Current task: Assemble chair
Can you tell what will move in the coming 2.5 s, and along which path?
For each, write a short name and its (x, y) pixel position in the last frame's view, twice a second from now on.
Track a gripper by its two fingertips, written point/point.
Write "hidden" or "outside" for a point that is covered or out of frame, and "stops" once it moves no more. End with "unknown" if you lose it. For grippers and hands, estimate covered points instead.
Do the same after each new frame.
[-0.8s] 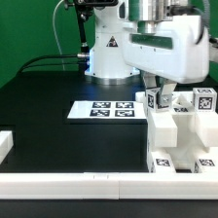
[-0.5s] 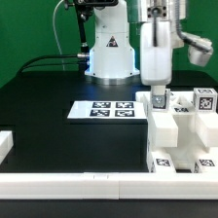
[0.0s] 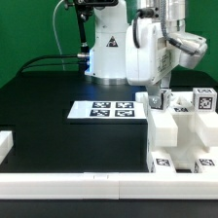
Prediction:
gripper: (161, 99)/(158, 104) (150, 95)/(171, 104) (146, 100)/(184, 105) (156, 102)/(170, 105) (160, 102)/(165, 107) (164, 103)/(163, 107)

